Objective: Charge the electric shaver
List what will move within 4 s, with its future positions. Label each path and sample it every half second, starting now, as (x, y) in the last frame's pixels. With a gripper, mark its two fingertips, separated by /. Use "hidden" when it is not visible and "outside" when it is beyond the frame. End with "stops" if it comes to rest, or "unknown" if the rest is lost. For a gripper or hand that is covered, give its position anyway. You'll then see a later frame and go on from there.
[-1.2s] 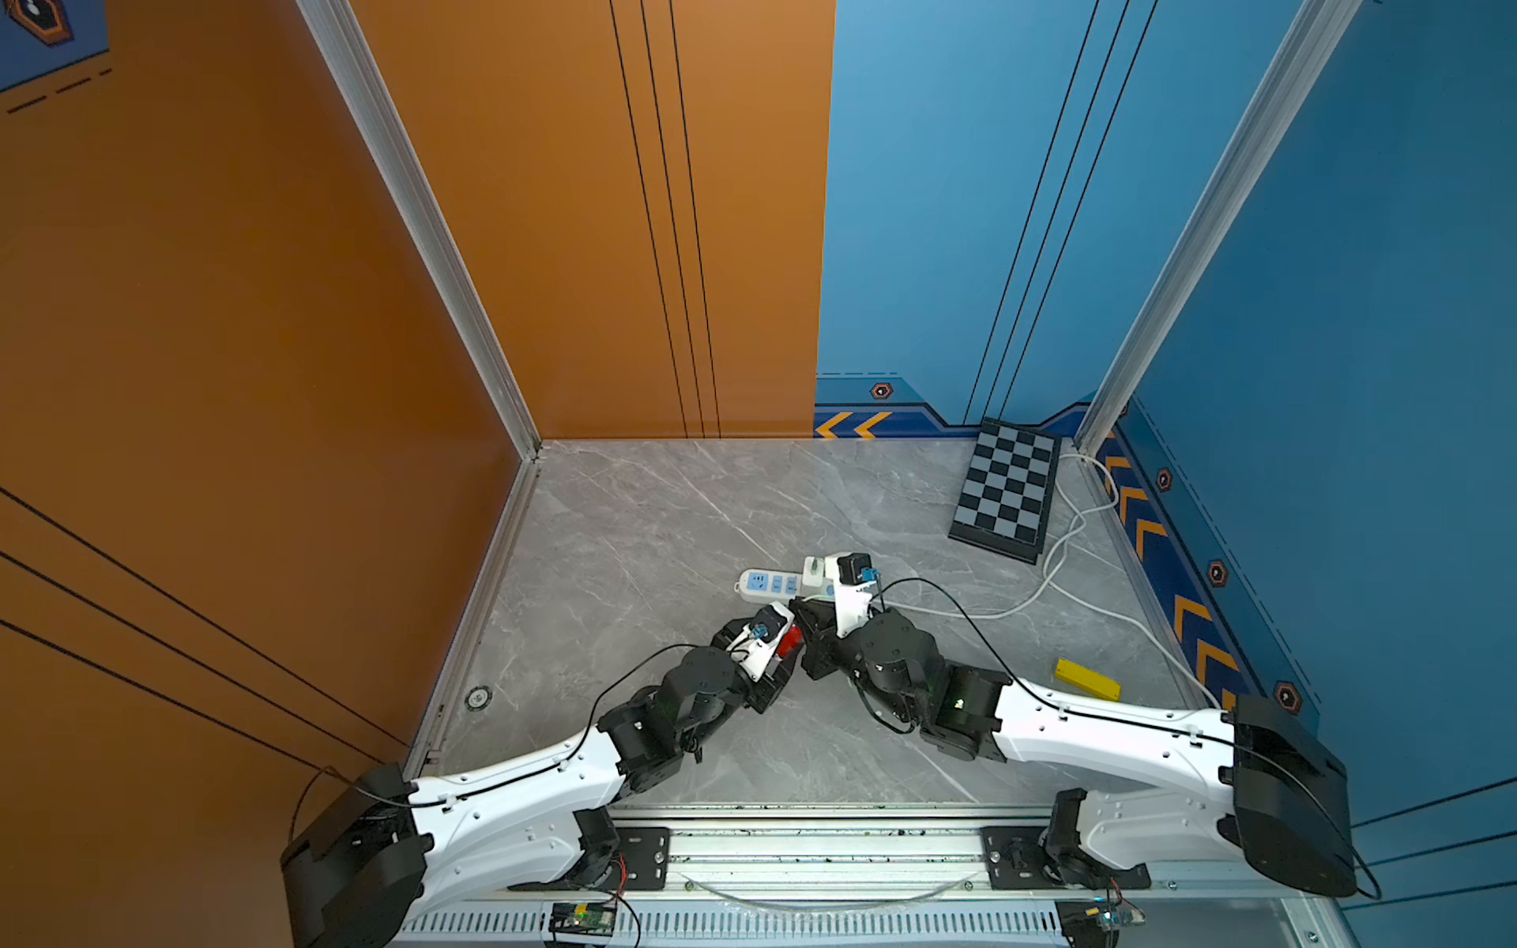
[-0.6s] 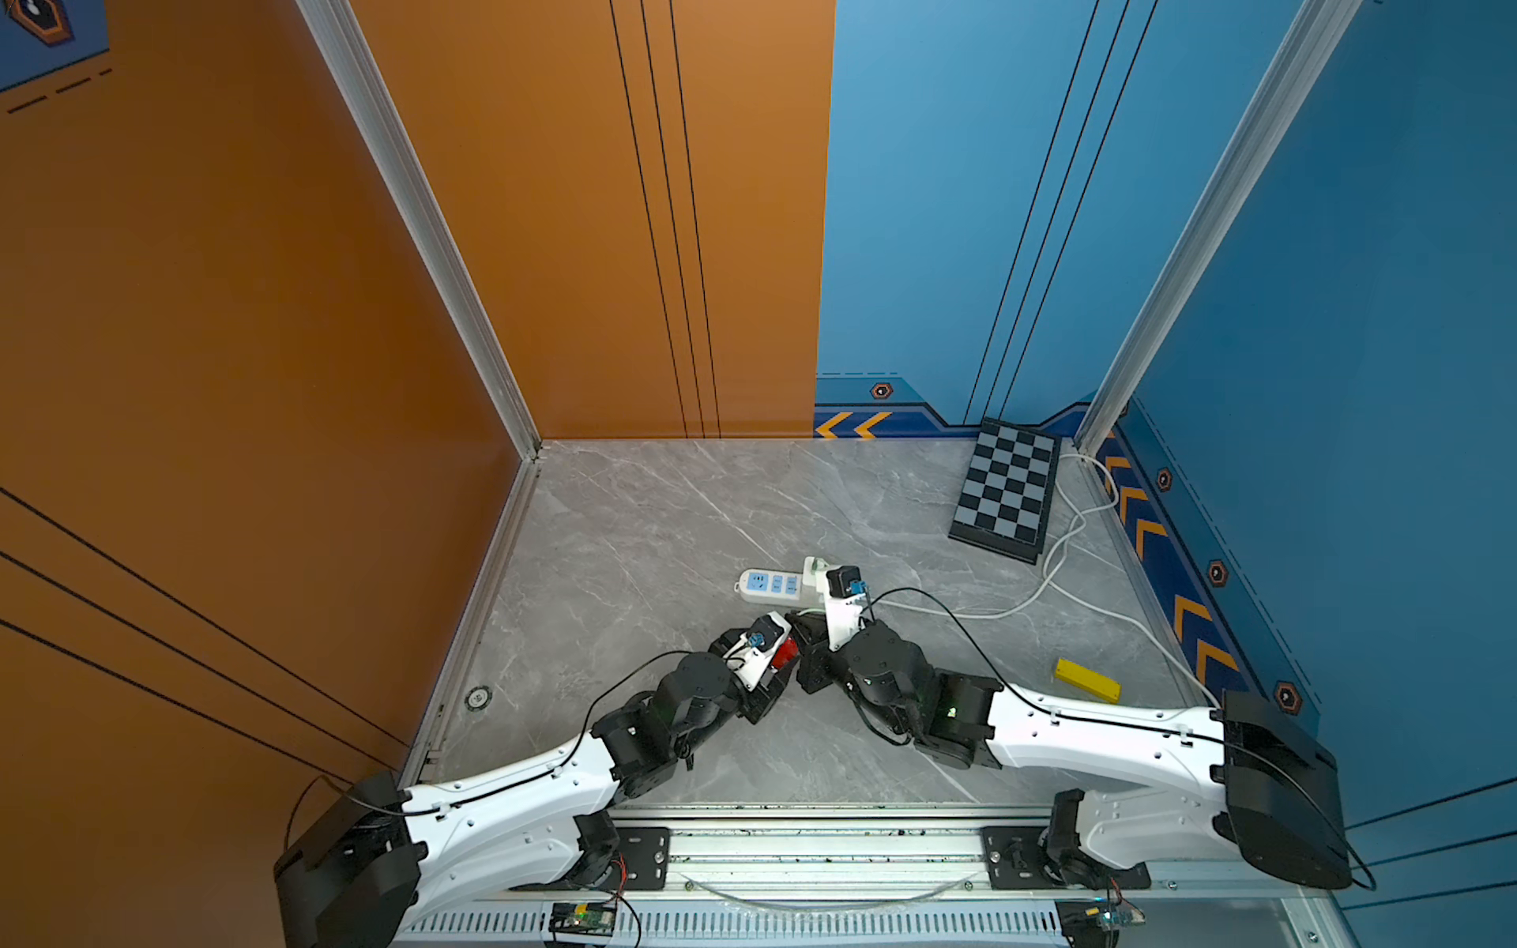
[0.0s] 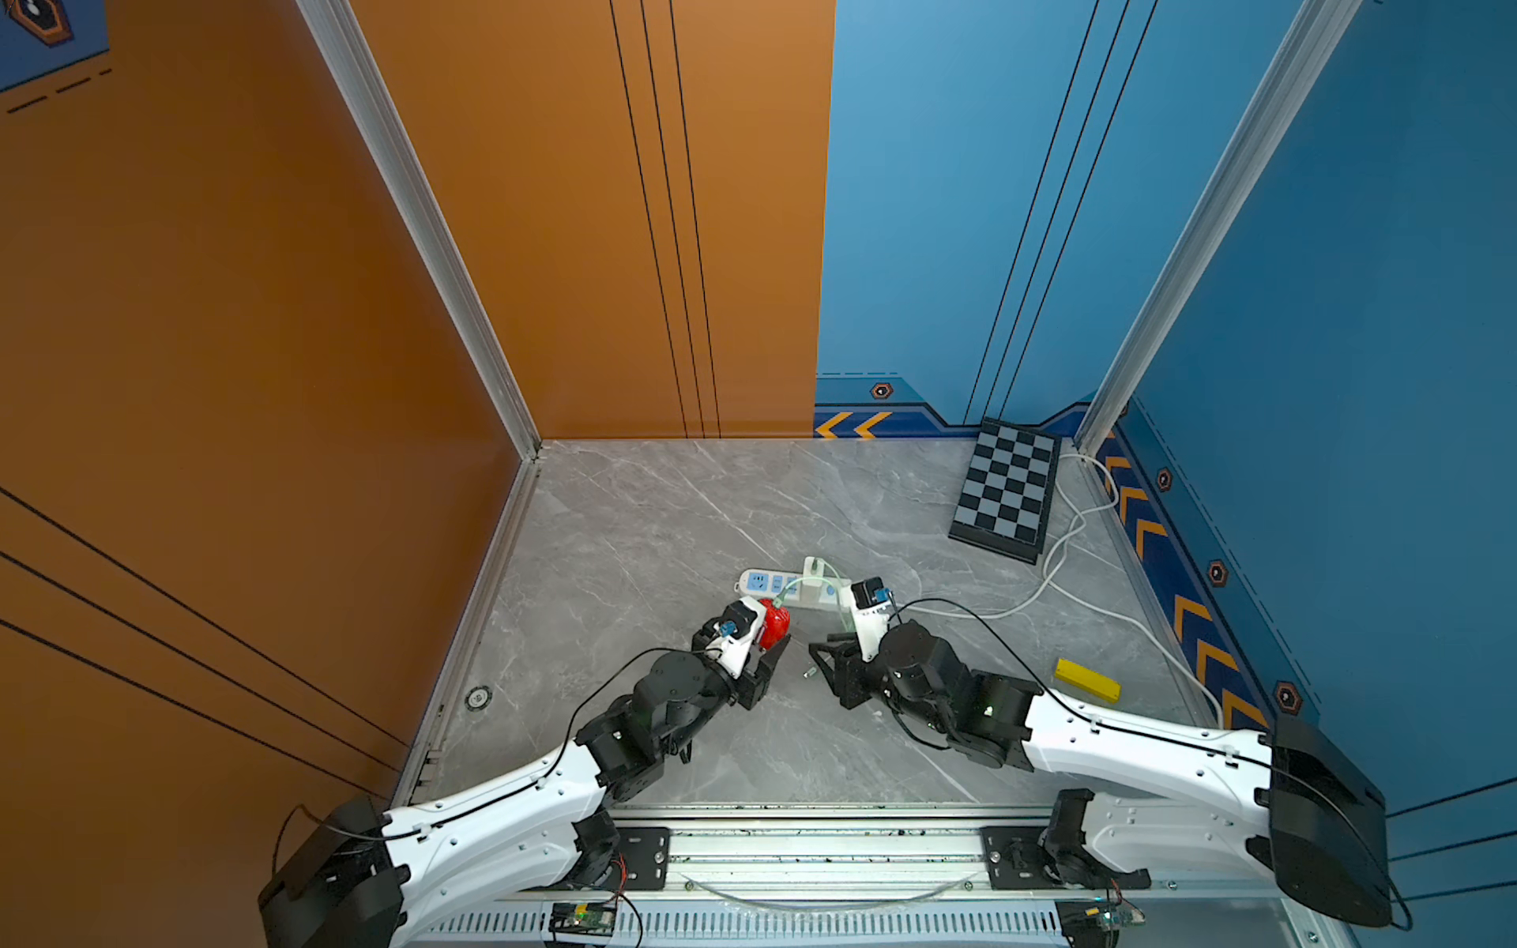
red electric shaver: (768, 628) (751, 645) (735, 661) hidden hidden (732, 690) stops
robot's left gripper: (755, 612)/(788, 637) (740, 612)/(774, 631) (712, 662)/(748, 670) (710, 693)/(746, 697) (700, 694)/(759, 702) (636, 603)/(704, 602) (549, 611)/(613, 594) (574, 579)/(633, 571) (584, 576)/(641, 570)
robot's right gripper: (810, 649)/(828, 641) (854, 664)/(875, 655) (939, 621)/(963, 623) (941, 622)/(966, 625) (946, 625)/(972, 629) (995, 603)/(1029, 609) (1016, 602)/(1081, 620) (1004, 564)/(1065, 578) (998, 568)/(1057, 580)

